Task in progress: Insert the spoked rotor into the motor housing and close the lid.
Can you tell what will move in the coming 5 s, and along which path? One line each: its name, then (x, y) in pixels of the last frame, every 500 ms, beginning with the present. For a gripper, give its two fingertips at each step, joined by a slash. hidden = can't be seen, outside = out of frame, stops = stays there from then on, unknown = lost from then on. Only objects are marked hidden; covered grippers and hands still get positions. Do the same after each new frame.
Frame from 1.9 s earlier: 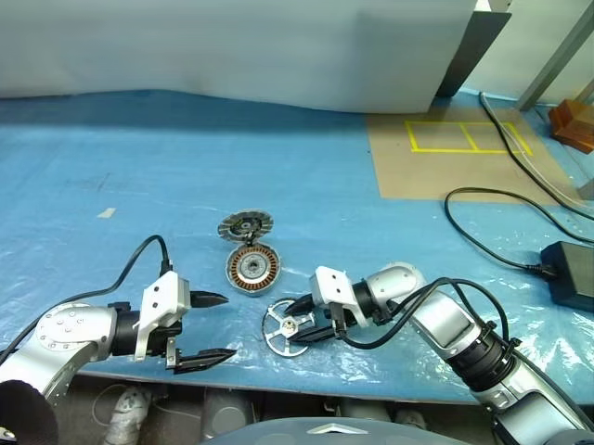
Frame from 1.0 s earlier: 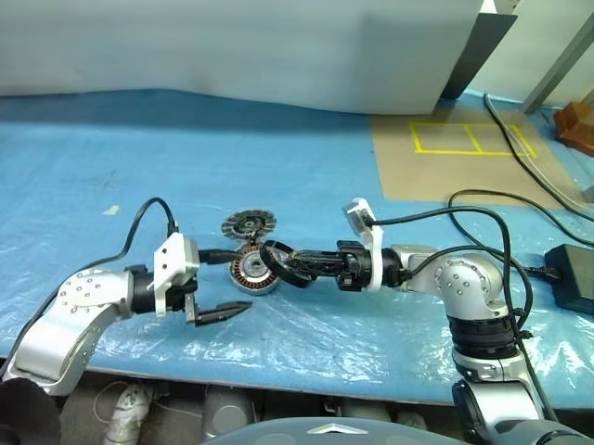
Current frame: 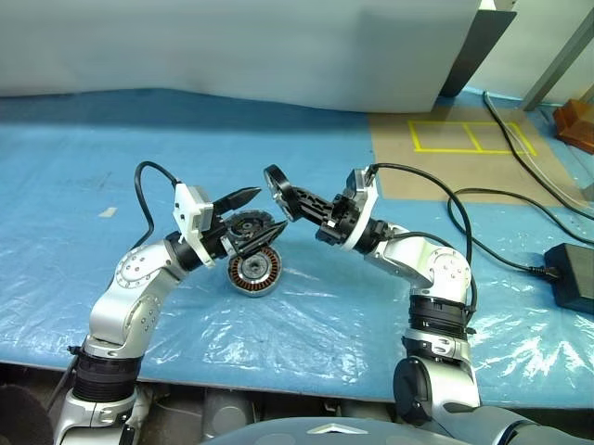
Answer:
spoked metal rotor: (282, 193) (285, 195) (288, 196) (288, 197) (290, 198) (290, 198) (294, 194) (293, 197) (296, 193) (280, 215) (235, 240)
left gripper: (262, 189)/(288, 222) (267, 188)/(293, 221) (270, 180)/(294, 214) (272, 184)/(297, 219) (279, 193)/(300, 220) (279, 190)/(300, 215) (285, 190)/(300, 207) (285, 193)/(297, 208) (288, 190)/(300, 204) (277, 210)/(280, 225) (233, 229)/(229, 250)
right gripper: (287, 186)/(283, 196) (289, 188)/(285, 197) (291, 189)/(288, 198) (291, 191)/(289, 200) (292, 192)/(290, 201) (292, 192)/(290, 201) (298, 187)/(295, 197) (297, 190)/(294, 198) (302, 180)/(297, 193) (300, 191)/(303, 200) (298, 196)/(303, 203)

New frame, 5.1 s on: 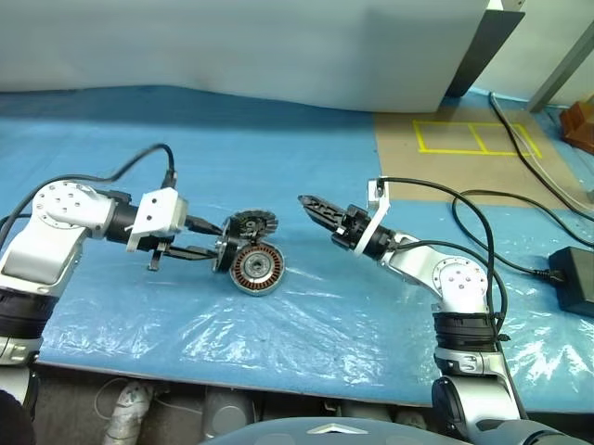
spoked metal rotor: (226, 245) (179, 230) (217, 228) (242, 258) (252, 262) (253, 253) (262, 253) (259, 257) (265, 260) stops
round motor housing with copper coils: (257, 270) (265, 266) (264, 266) (263, 267) (264, 267) (268, 267) (275, 268) (272, 269) (271, 268) (271, 267) (267, 265)
round gray motor lid: (251, 224) (261, 222) (258, 223) (257, 224) (260, 224) (266, 222) (269, 223) (266, 224) (264, 222) (267, 220) (282, 222)
left gripper: (224, 233)/(219, 255) (176, 217)/(169, 236) (216, 215)/(208, 236) (243, 243)/(231, 266) (254, 247)/(242, 269) (254, 242)/(242, 261) (262, 240)/(252, 261) (260, 245)/(248, 264) (260, 247)/(249, 267) (264, 235)/(253, 259) (258, 199)/(250, 228)
right gripper: (298, 197)/(303, 204) (300, 202)/(303, 209) (298, 206)/(302, 212) (297, 208)/(300, 214) (297, 213)/(301, 218) (297, 216)/(301, 222) (298, 217)/(301, 222) (297, 219)/(301, 223) (297, 221)/(301, 226) (298, 223)/(302, 228) (299, 228)/(300, 236)

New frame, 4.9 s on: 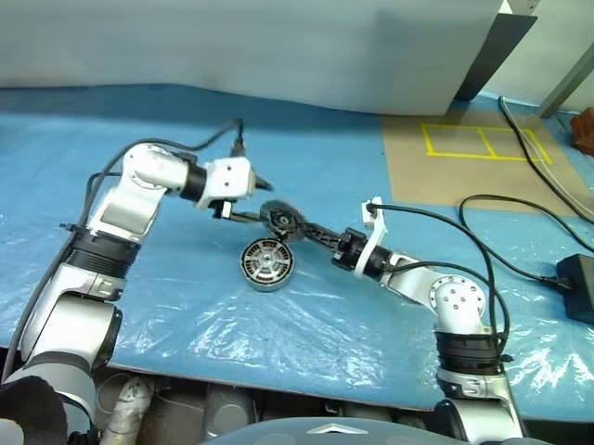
round gray motor lid: (283, 221) (278, 229) (276, 223) (274, 224) (273, 224) (276, 226) (272, 229) (262, 248) (258, 260) stops
left gripper: (274, 188)/(262, 219) (196, 240)/(202, 263) (218, 263)/(224, 290) (233, 261)/(240, 287) (243, 254)/(250, 279) (247, 247)/(257, 271) (245, 237)/(256, 260) (229, 234)/(239, 257) (224, 237)/(234, 260) stops
right gripper: (299, 223)/(302, 230) (299, 247)/(293, 259) (278, 264)/(275, 269) (256, 250)/(254, 254) (259, 252)/(258, 256) (299, 245)/(298, 248) (296, 210)/(294, 213) (265, 234)/(263, 239) (256, 243)/(254, 247) (256, 242)/(252, 255) (256, 240)/(248, 268)

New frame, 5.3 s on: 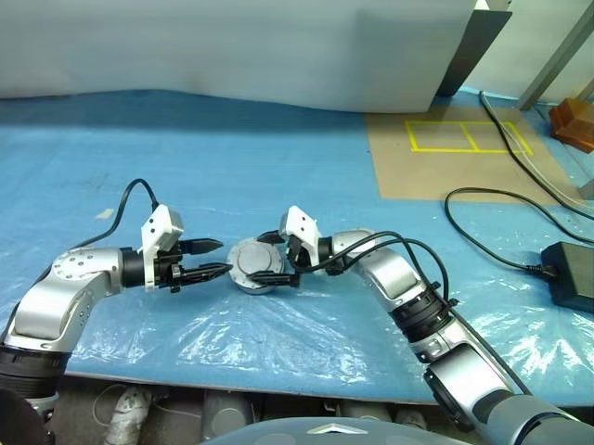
round motor housing with copper coils: (256, 268) (257, 268) (261, 264) (261, 263) (262, 262) (263, 261) stops
round gray motor lid: (255, 262) (256, 263) (262, 260) (261, 258) (262, 256) stops
left gripper: (224, 244)/(233, 266) (225, 243)/(235, 266) (229, 242)/(239, 264) (231, 241)/(240, 264) (233, 242)/(242, 264) (235, 244)/(244, 266) (236, 243)/(246, 265) (238, 243)/(247, 266) (239, 244)/(249, 267) (241, 243)/(251, 266) (243, 242)/(254, 265)
right gripper: (256, 238)/(246, 276) (254, 241)/(248, 277) (262, 240)/(255, 273) (263, 238)/(254, 270) (264, 236)/(254, 268) (266, 237)/(256, 267) (264, 237)/(253, 266) (263, 235)/(252, 265) stops

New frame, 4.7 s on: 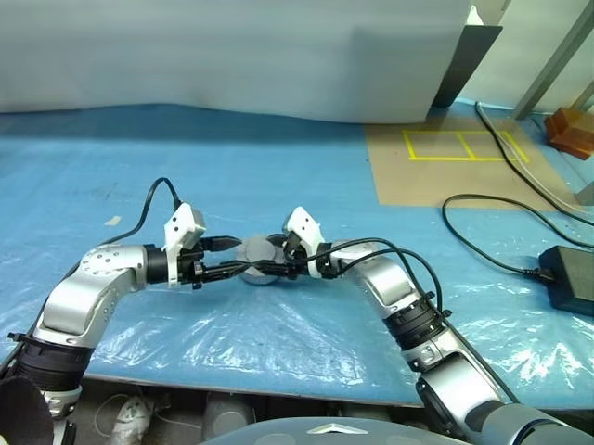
round motor housing with copper coils: (263, 261) (263, 255) (291, 233) (286, 235) (281, 237) (279, 237) (278, 240) (278, 241) (278, 241) (279, 241) (284, 238)
round gray motor lid: (262, 255) (262, 250) (291, 229) (286, 230) (281, 232) (278, 233) (278, 236) (278, 237) (278, 237) (279, 237) (284, 235)
left gripper: (242, 242)/(252, 264) (244, 242)/(254, 265) (245, 243)/(256, 264) (241, 243)/(251, 265) (237, 243)/(246, 265) (241, 245)/(251, 267) (249, 240)/(257, 262) (269, 217)/(281, 234) (262, 228)/(265, 232) stops
right gripper: (265, 238)/(251, 264) (266, 233)/(249, 259) (298, 215)/(278, 233) (293, 217)/(275, 234) (289, 219)/(271, 235) (285, 218)/(266, 238) (282, 220)/(267, 245) (281, 221)/(265, 248) (283, 221)/(269, 247) (285, 218)/(269, 248) (307, 206)/(291, 233)

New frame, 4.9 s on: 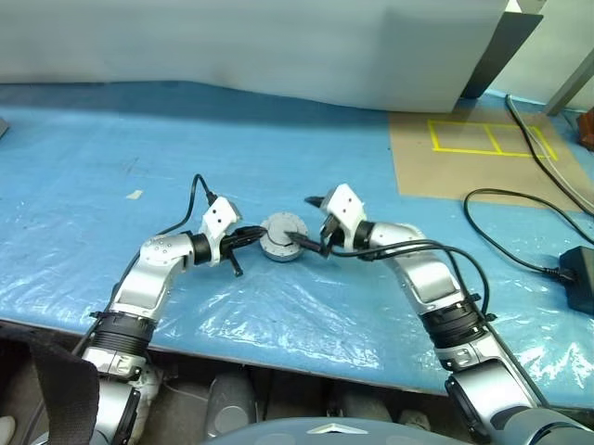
round motor housing with copper coils: (284, 238) (284, 238) (283, 237) (281, 231) (280, 227) (293, 210) (294, 185) (299, 175) (309, 172) (298, 179) (301, 176)
round gray motor lid: (284, 235) (284, 235) (283, 234) (282, 227) (281, 223) (296, 208) (299, 183) (303, 173) (313, 171) (301, 177) (304, 175)
left gripper: (265, 228)/(267, 231) (265, 228)/(267, 231) (265, 225)/(268, 229) (264, 223)/(267, 227) (265, 227)/(267, 231) (263, 224)/(267, 232) (267, 213)/(275, 222) (285, 188)/(289, 191) (305, 174)/(302, 182) (303, 175)/(300, 185) (308, 157)/(304, 172)
right gripper: (304, 199)/(284, 233) (317, 231)/(321, 236) (279, 242)/(288, 250) (282, 239)/(288, 248) (282, 237)/(288, 246) (298, 223)/(305, 234) (301, 200)/(307, 212) (304, 191)/(311, 205) (310, 189)/(315, 202) (298, 196)/(304, 209) (300, 194)/(307, 207)

